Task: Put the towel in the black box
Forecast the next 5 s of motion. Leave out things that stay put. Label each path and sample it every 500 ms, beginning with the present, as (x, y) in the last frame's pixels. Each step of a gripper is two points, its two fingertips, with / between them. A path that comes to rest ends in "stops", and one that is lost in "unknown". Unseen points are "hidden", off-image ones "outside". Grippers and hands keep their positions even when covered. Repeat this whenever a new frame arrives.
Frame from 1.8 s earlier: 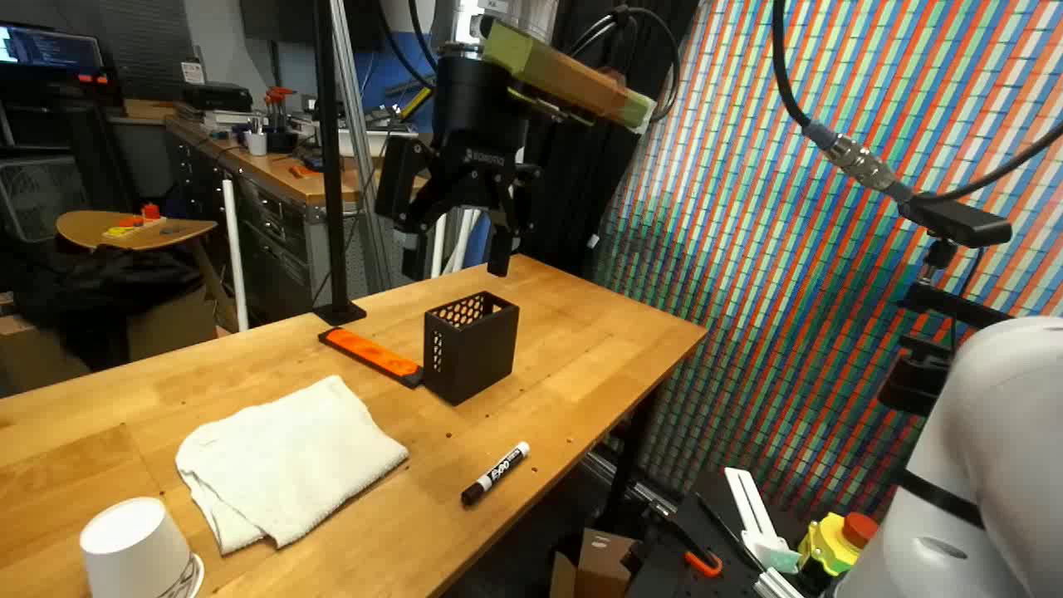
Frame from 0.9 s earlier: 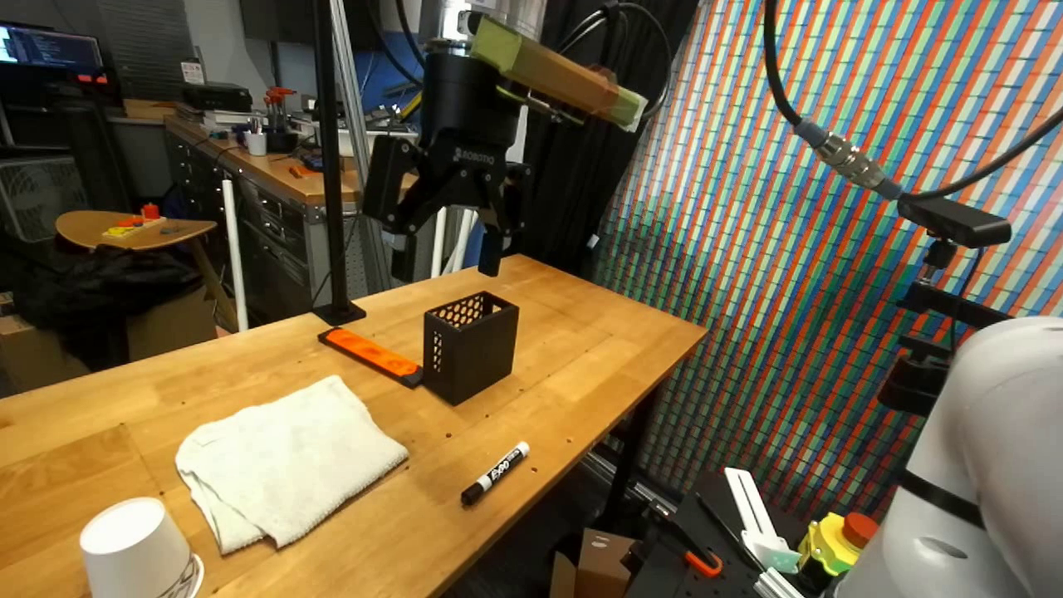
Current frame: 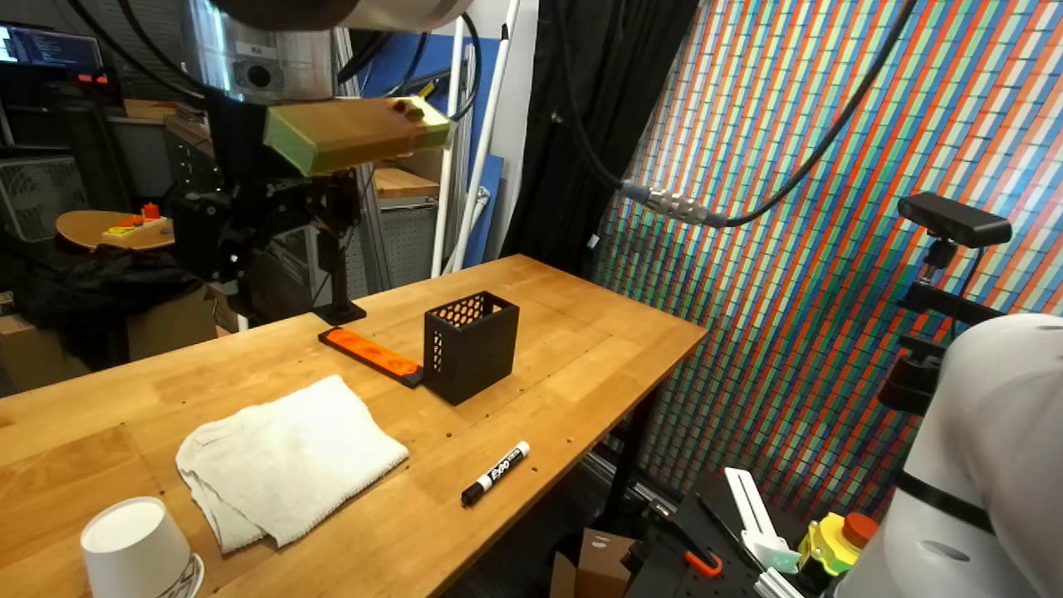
white towel: (287, 460) (287, 460) (287, 460) (288, 462) (291, 471) (300, 480) (328, 375) (391, 290) (454, 274) (471, 288) (471, 301)
gripper: (327, 270)/(248, 309) (284, 320)/(222, 368) (290, 393)/(245, 448) (321, 414)/(288, 466) (317, 450)/(289, 493) (312, 469)/(303, 480) (321, 346)/(315, 350) (389, 254)/(384, 257) (462, 246)/(458, 248) (474, 269)/(470, 271) (472, 304)/(468, 307)

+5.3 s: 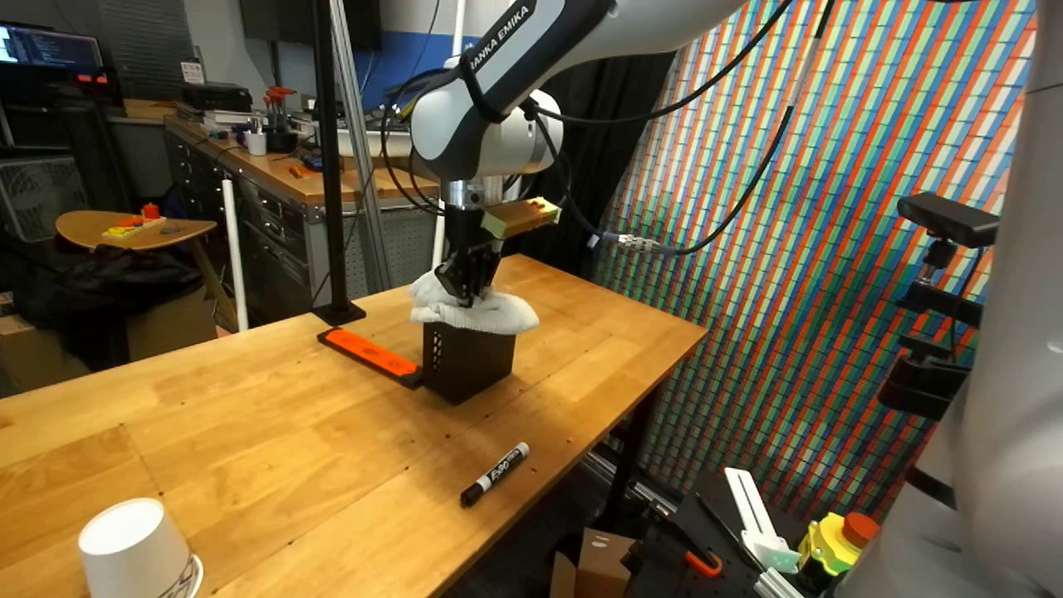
gripper: (473, 313)/(470, 316) (472, 326)/(468, 329) (466, 346)/(462, 348) (462, 343)/(457, 346) (470, 309)/(447, 320) (473, 268)/(443, 283) (459, 252)/(429, 267) (430, 260)/(402, 276) (436, 265)/(416, 276) (429, 273)/(428, 274) (452, 282)/(451, 283)

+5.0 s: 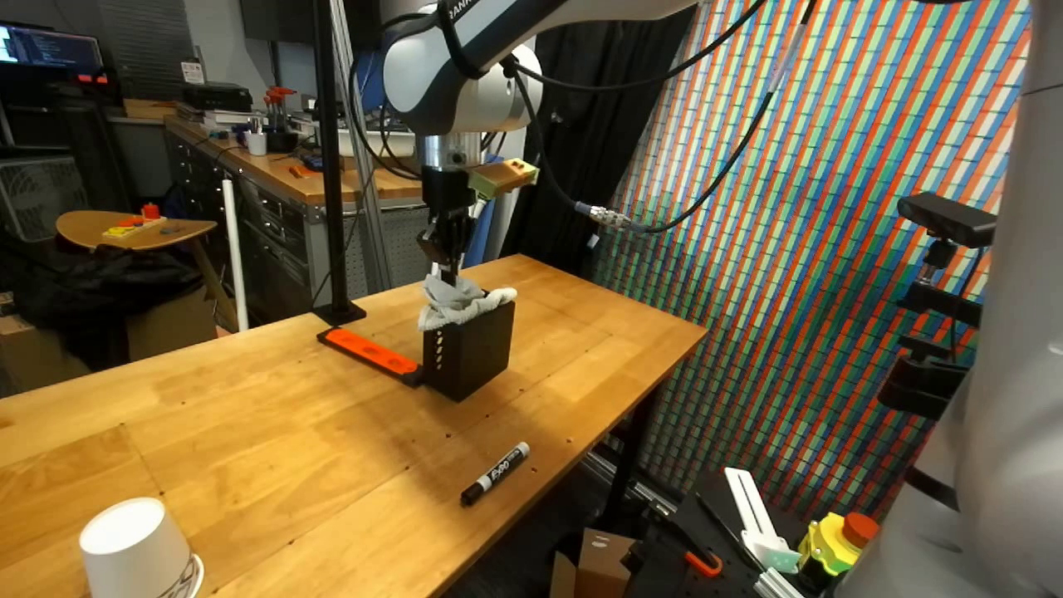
white towel: (463, 316) (465, 319) (467, 323) (470, 333) (472, 349) stops
gripper: (452, 282)/(451, 283) (476, 308)/(476, 309) (477, 312)/(476, 313) (482, 321)/(481, 322) (482, 350)/(481, 350) (481, 355)/(480, 356) (482, 330)/(476, 333) (485, 278)/(461, 292) (454, 273)/(418, 293) (446, 291)/(409, 314) (454, 289)/(420, 314)

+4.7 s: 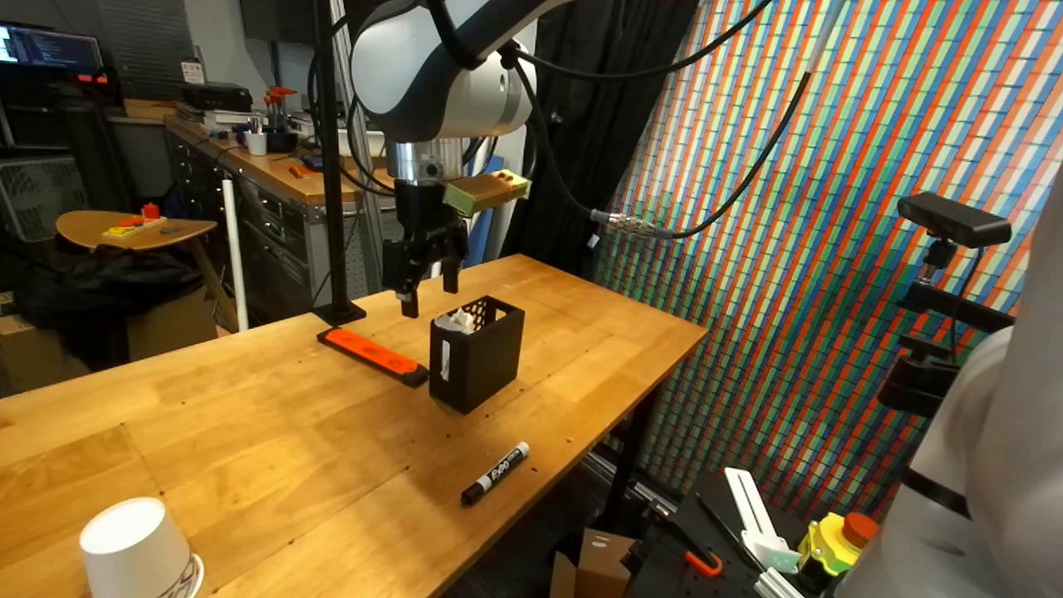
gripper: (451, 292)/(415, 315) (457, 291)/(423, 316) (462, 300)/(430, 325) (464, 307)/(435, 330) (462, 324)/(451, 334) (460, 326)/(456, 331) (461, 325)/(456, 329) (459, 321)/(455, 326) (459, 321)/(455, 325) (460, 322)/(457, 326) (462, 309)/(450, 322)

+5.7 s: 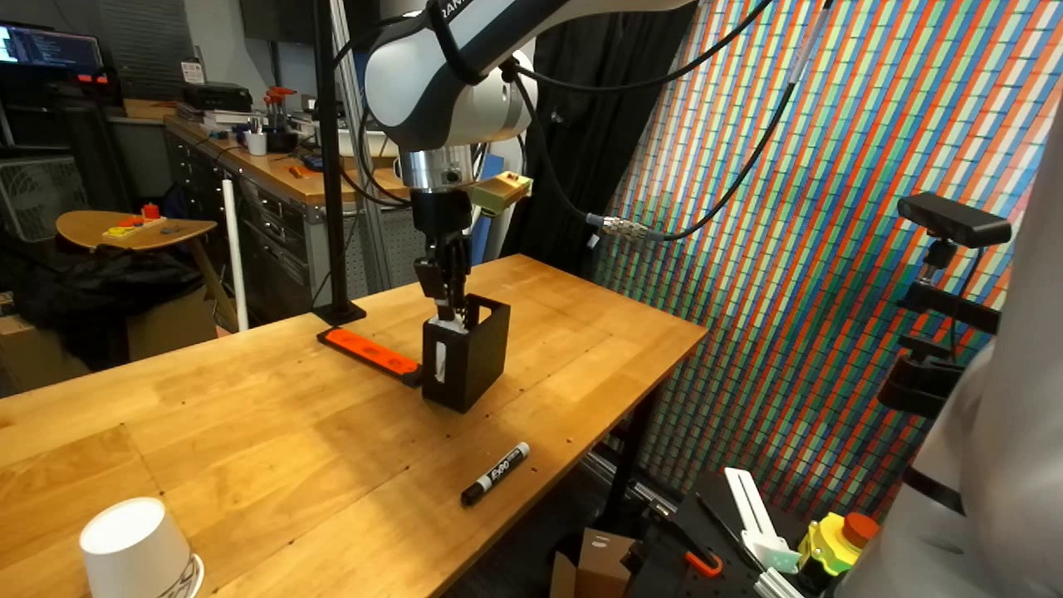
gripper: (460, 306)/(449, 319) (456, 314)/(454, 315) (461, 320)/(460, 321) (469, 339)/(468, 340) (464, 358)/(463, 359) (463, 366)/(461, 367) (467, 348)/(464, 349) (471, 316)/(455, 321) stops

